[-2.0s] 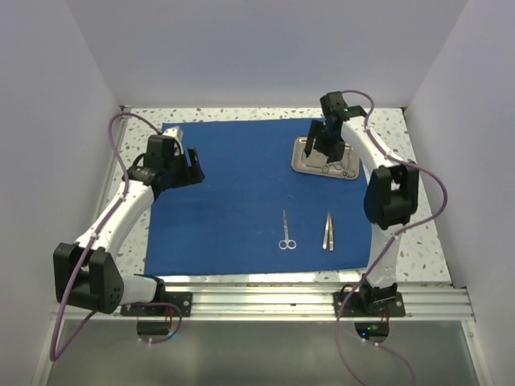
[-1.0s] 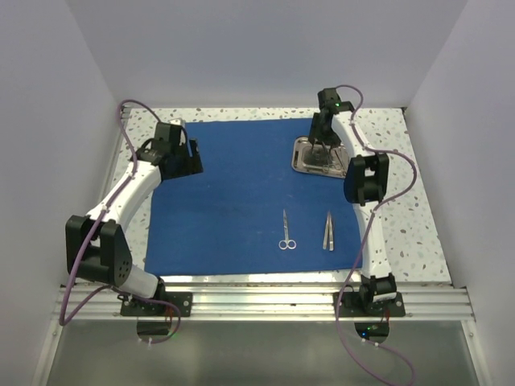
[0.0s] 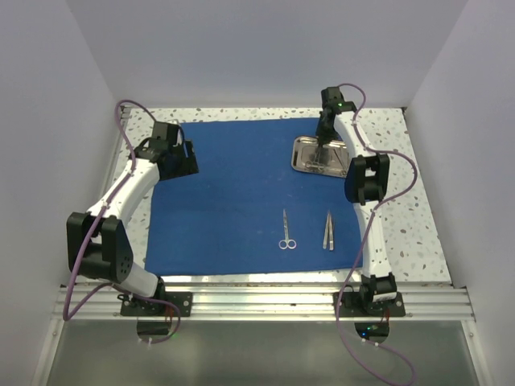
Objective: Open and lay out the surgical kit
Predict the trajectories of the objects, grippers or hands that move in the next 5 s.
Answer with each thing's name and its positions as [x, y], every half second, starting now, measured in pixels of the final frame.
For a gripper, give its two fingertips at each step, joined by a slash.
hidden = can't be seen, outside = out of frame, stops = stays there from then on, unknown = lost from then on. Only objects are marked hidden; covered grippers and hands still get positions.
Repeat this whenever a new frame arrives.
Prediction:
steel ring-handled forceps: [316, 160] [305, 166] [300, 201] [295, 234] stops
steel surgical scissors: [342, 164] [342, 164] [342, 164] [342, 164] [342, 164] [342, 164] [342, 164] [342, 164] [336, 163] [326, 159] [317, 159]
robot's right gripper: [320, 143]/[320, 143] [305, 146]/[305, 146] [293, 210]/[293, 210] [280, 166]/[304, 169] [313, 141]/[331, 145] [325, 140]/[343, 144] [327, 148]/[341, 151] [332, 150]/[338, 152] [336, 151]/[336, 151] [329, 141]/[329, 141] [310, 140]/[315, 142]

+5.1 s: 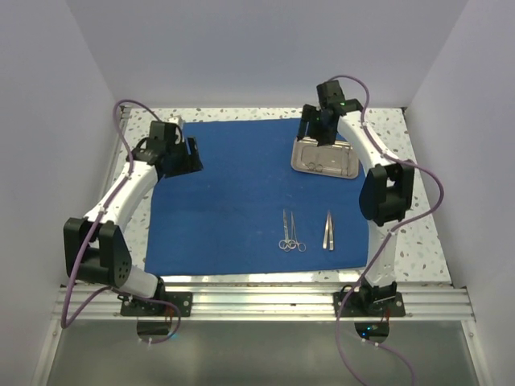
steel surgical scissors: [315, 159] [315, 159] [315, 159] [314, 158] [309, 150] [301, 159] [292, 217] [290, 232] stops
robot's left gripper: [182, 172]/[202, 167] [179, 178]/[199, 173] [178, 183]/[198, 178] [177, 183]/[197, 178] [176, 182]/[196, 178] [179, 180]/[198, 176] [181, 177]/[201, 173] [181, 177]/[201, 173] [181, 177]/[201, 172] [180, 173]/[200, 169] [179, 172]/[199, 168]
robot's right gripper: [300, 139]/[318, 144] [312, 139]/[329, 143] [317, 144]/[328, 146] [320, 144]/[320, 144] [311, 137]/[311, 137] [311, 126]/[311, 126] [290, 206]/[290, 206] [283, 168]/[303, 171] [327, 158]/[338, 161] [335, 165]/[345, 167] [339, 171]/[345, 173]

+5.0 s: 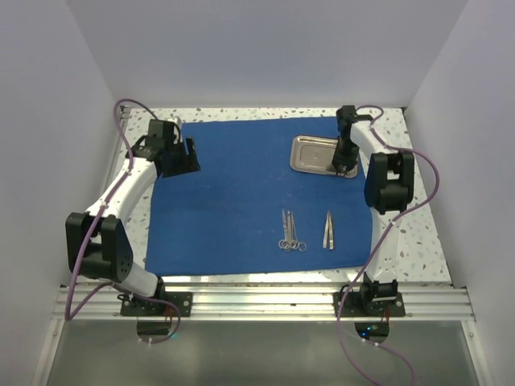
slim steel scalpel handle: [342, 159] [342, 161] [336, 161] [307, 163] [249, 190] [222, 220] [220, 232] stops
robot's left gripper: [179, 172]/[199, 168] [177, 174]/[196, 170] [179, 176]/[199, 172] [180, 171]/[200, 166] [183, 173]/[202, 169] [183, 173]/[203, 169] [181, 173]/[201, 169] [180, 174]/[199, 170] [178, 182]/[198, 176] stops
robot's right gripper: [339, 171]/[345, 173] [342, 171]/[342, 171] [339, 170]/[339, 170] [313, 155]/[313, 155] [254, 214]/[254, 214] [225, 236]/[225, 236] [198, 223]/[223, 226] [301, 140]/[322, 149] [330, 142]/[344, 149] [342, 144]/[357, 149] [349, 149]/[358, 152]

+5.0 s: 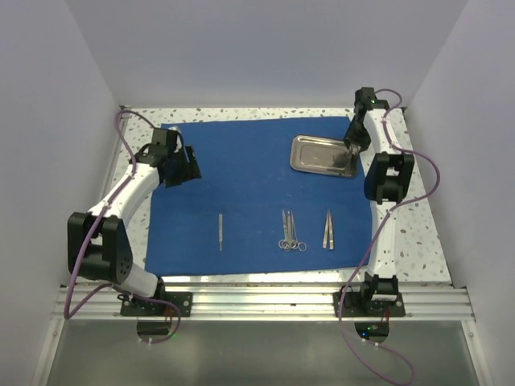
tapered steel scalpel handle: [348, 159] [348, 159] [348, 159] [348, 159] [348, 159] [348, 159] [348, 159] [344, 161] [334, 166] [295, 192] [264, 214]
robot's left gripper: [181, 182]/[200, 176] [181, 180]/[200, 175] [181, 180]/[201, 176] [182, 180]/[201, 176] [182, 180]/[201, 177] [183, 181]/[202, 177] [182, 179]/[201, 176] [181, 180]/[200, 177] [181, 179]/[200, 175] [180, 170]/[200, 167] [175, 174]/[201, 168]
robot's right gripper: [349, 149]/[358, 152] [349, 149]/[357, 152] [344, 148]/[352, 152] [338, 149]/[347, 153] [344, 150]/[353, 154] [345, 152]/[353, 155] [342, 151]/[346, 153] [346, 153]/[346, 153] [341, 158]/[341, 158] [291, 169]/[291, 169] [235, 217]/[235, 217]

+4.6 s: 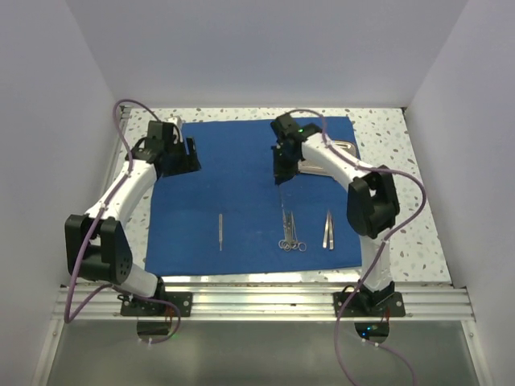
tapered steel scalpel handle: [282, 201] [258, 218] [234, 235] stops
flat steel scalpel handle: hidden hidden [338, 165] [338, 165] [338, 165] [337, 165] [334, 165] [321, 170] [282, 194] [243, 219] [217, 236]
robot's left gripper: [180, 171]/[200, 167] [174, 174]/[201, 168] [167, 175]/[194, 167] [170, 175]/[197, 168] [172, 173]/[198, 165] [174, 171]/[199, 163] [173, 169]/[199, 162] [175, 168]/[201, 160] [179, 165]/[204, 158] stops
robot's right gripper: [277, 183]/[277, 183] [231, 219]/[231, 219] [209, 219]/[230, 218] [276, 160]/[295, 164] [318, 155]/[338, 158] [327, 171]/[344, 174] [333, 173]/[333, 173] [322, 164]/[322, 164] [255, 222]/[255, 222] [218, 234]/[228, 233] [227, 211]/[252, 205]

